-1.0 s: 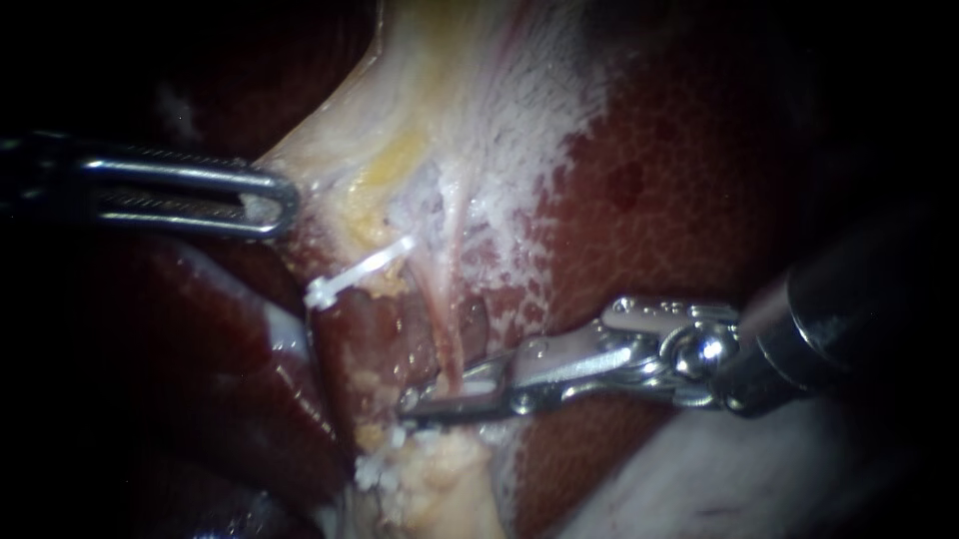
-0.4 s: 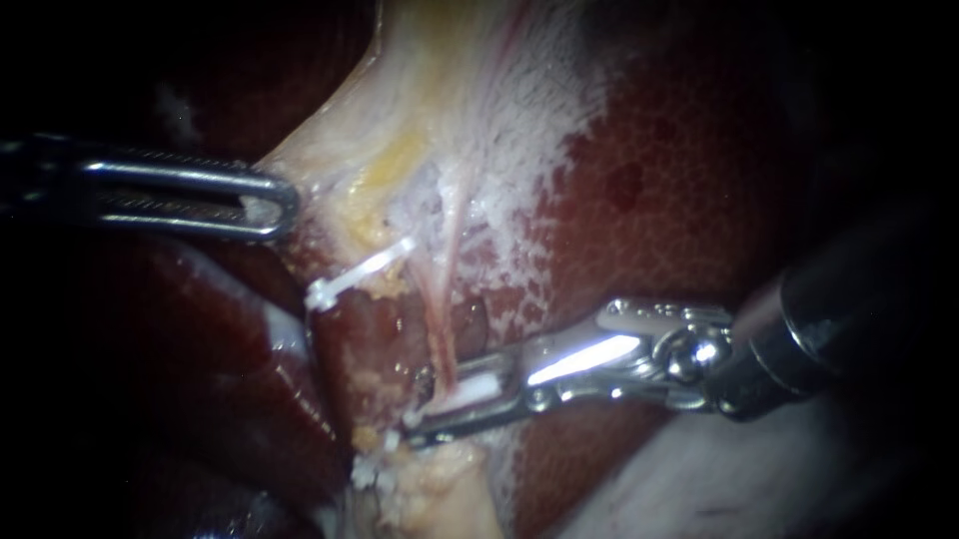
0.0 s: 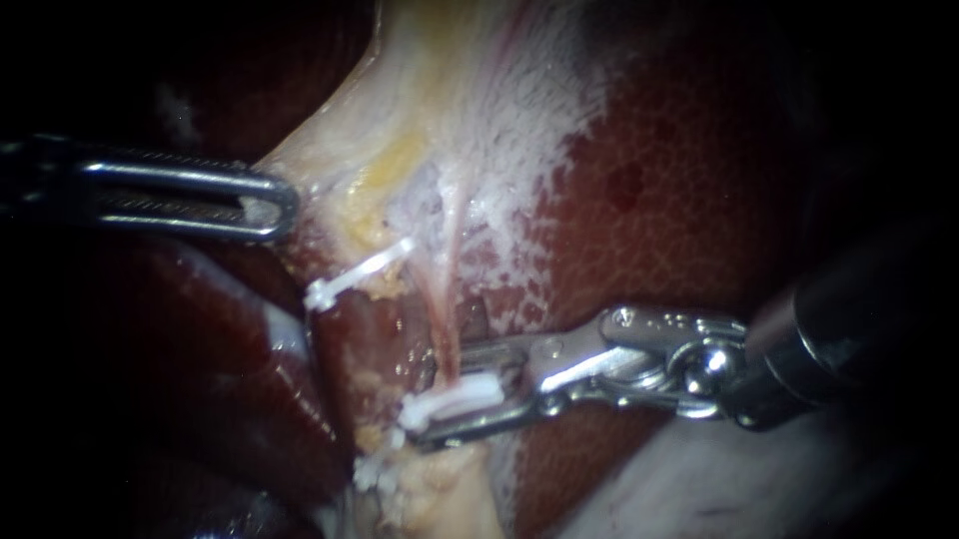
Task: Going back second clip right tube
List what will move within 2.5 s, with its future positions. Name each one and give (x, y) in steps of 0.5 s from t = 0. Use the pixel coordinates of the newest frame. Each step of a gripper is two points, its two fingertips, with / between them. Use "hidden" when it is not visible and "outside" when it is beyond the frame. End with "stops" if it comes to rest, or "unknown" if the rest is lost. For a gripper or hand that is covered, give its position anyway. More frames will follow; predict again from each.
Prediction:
gallbladder: (394, 150) (391, 150) (391, 150) (405, 150) (419, 150) (430, 150)
white surgical clip: (451, 403) (450, 403) (453, 401) (459, 399) (465, 397) (470, 395)
left gripper: (294, 216)/(288, 199) (291, 216)/(285, 199) (291, 216)/(285, 199) (316, 224)/(311, 207) (342, 232)/(338, 215) (363, 238)/(360, 222)
right gripper: (414, 443)/(426, 361) (460, 430)/(466, 346) (535, 409)/(529, 307) (554, 402)/(548, 297) (573, 396)/(566, 288) (589, 391)/(581, 280)

